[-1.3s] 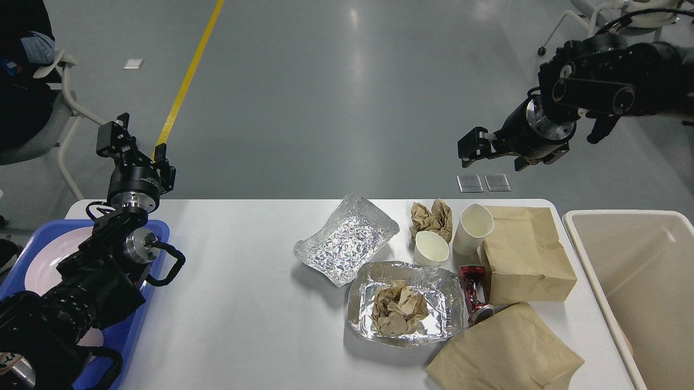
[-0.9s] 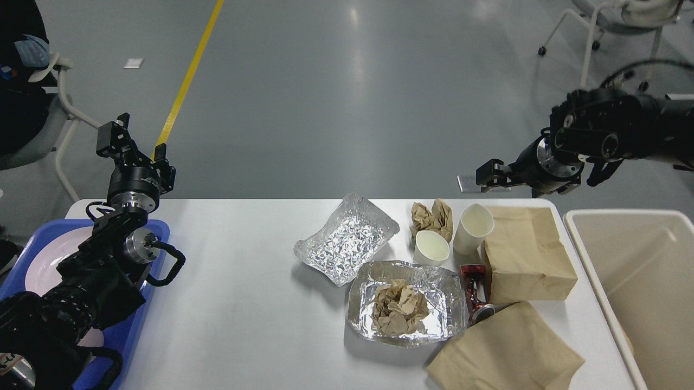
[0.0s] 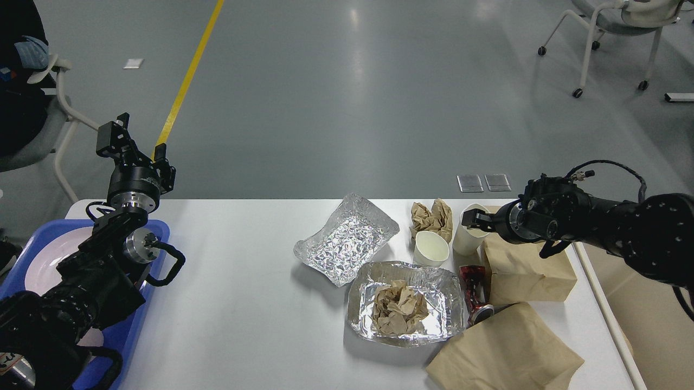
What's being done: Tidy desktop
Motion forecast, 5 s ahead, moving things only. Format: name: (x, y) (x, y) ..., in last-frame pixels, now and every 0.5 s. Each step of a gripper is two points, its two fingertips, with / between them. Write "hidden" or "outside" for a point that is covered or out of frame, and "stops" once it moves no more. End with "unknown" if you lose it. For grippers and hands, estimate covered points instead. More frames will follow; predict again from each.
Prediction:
tall white paper cup: (472, 230) (484, 207) (496, 184) (516, 129) (592, 155) (660, 188) (666, 260) (611, 314) hidden hidden hidden
robot's right gripper: (472, 226)/(501, 234) (487, 229)/(487, 229) (510, 212)/(510, 212) (538, 115)/(538, 115) (601, 86)/(601, 86) (693, 200)/(693, 200) (683, 242)/outside (666, 242)/outside (639, 214)/(680, 243) (519, 151)/(560, 170) (436, 158)/(488, 167)

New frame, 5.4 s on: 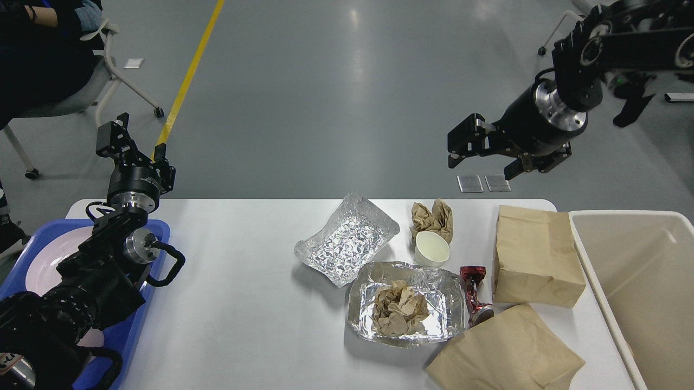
brown paper bag: (537, 257) (537, 257) (539, 259) (541, 260) (547, 262) (560, 248) (565, 190) (595, 78) (671, 234) (662, 282) (663, 336)
robot's right gripper: (457, 172)/(505, 184) (539, 212)/(582, 228) (565, 246)/(607, 266) (567, 247)/(588, 258) (577, 253)/(577, 253) (598, 216)/(598, 216) (606, 135)/(606, 135) (663, 43)/(663, 43) outside outside (530, 136)/(567, 158)

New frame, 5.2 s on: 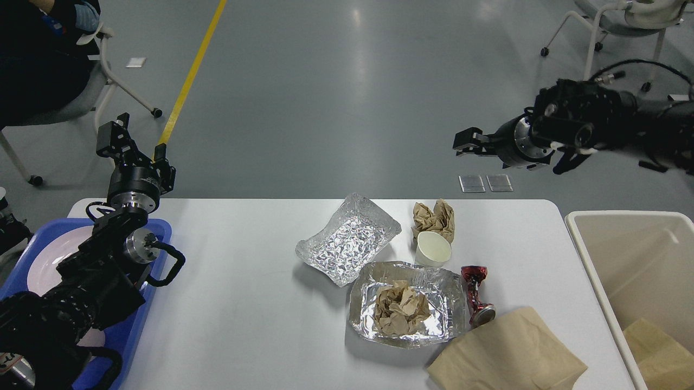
short white paper cup: (430, 250) (430, 250) (430, 250) (431, 250) (432, 249) (440, 232) (481, 162) (560, 126) (620, 235) (599, 287) hidden
robot's right gripper: (456, 153)/(498, 164) (423, 198)/(472, 208) (431, 232)/(467, 249) (439, 239)/(466, 252) (450, 251)/(454, 253) (450, 251)/(450, 251) (494, 156)/(494, 156) (588, 141)/(588, 141) (651, 238)/(667, 252) (627, 210)/(664, 241) (497, 149)/(543, 161)

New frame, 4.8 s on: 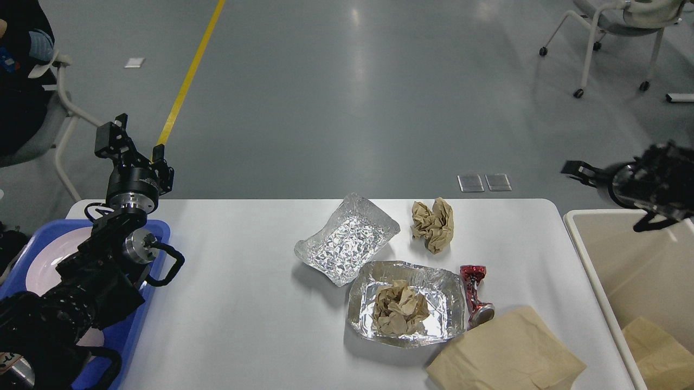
foil tray with crumpled brown paper: (406, 303) (406, 303) (406, 303) (406, 303) (406, 303) (406, 303) (422, 266) (440, 215) (501, 114) (633, 215) (666, 337)
robot's right gripper: (551, 163)/(596, 179) (444, 167)/(497, 174) (440, 265)/(483, 278) (428, 297)/(469, 310) (448, 304)/(453, 306) (451, 307)/(451, 307) (472, 285)/(472, 285) (493, 205)/(493, 205) (568, 130)/(568, 130) outside outside

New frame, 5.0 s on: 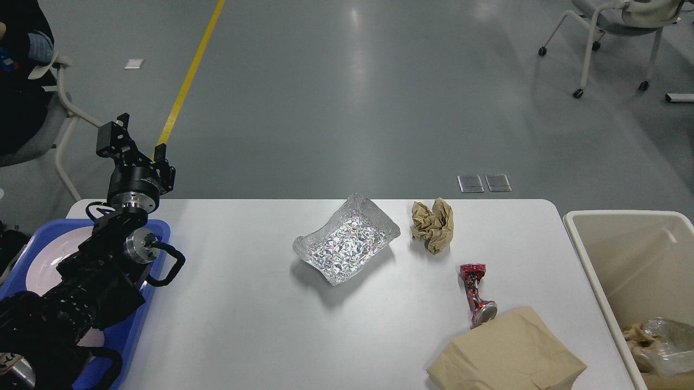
foil tray with crumpled brown paper: (668, 347) (655, 343) (642, 339) (633, 337) hidden hidden hidden hidden (633, 337) stops
crumpled brown paper ball: (433, 225) (433, 225) (433, 225) (433, 225) (433, 226) (433, 226) (436, 225) (449, 209) (480, 173) (504, 128) (594, 184)
robot's right gripper: outside (609, 177)/(645, 208) (464, 134)/(507, 156) (454, 161)/(495, 181) (451, 200)/(487, 217) (429, 207)/(463, 222) (446, 234)/(449, 236) (455, 216)/(455, 216) (499, 178)/(499, 178) (499, 122)/(499, 122) (645, 210)/(645, 210)

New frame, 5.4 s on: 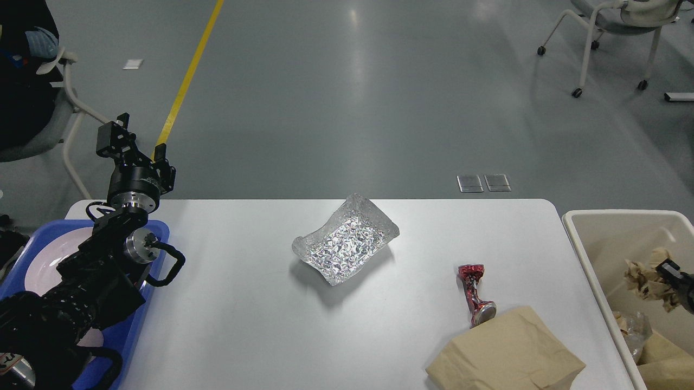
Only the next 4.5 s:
crumpled brown paper ball: (653, 280) (623, 313) (618, 320) (618, 320) hidden hidden hidden hidden (618, 320) (618, 320)
empty crinkled foil tray: (347, 241) (347, 241) (347, 241) (347, 241) (347, 241) (347, 241) (352, 244) (352, 249) (393, 200) (484, 155)
robot's right gripper: (662, 267)/outside (604, 218)/(640, 248) (464, 151)/(508, 169) (393, 207)/(435, 226) (358, 244)/(388, 269) (368, 245)/(394, 269) (385, 250)/(397, 259) (389, 254)/(389, 254) (437, 195)/(437, 195) (523, 113)/(523, 113)

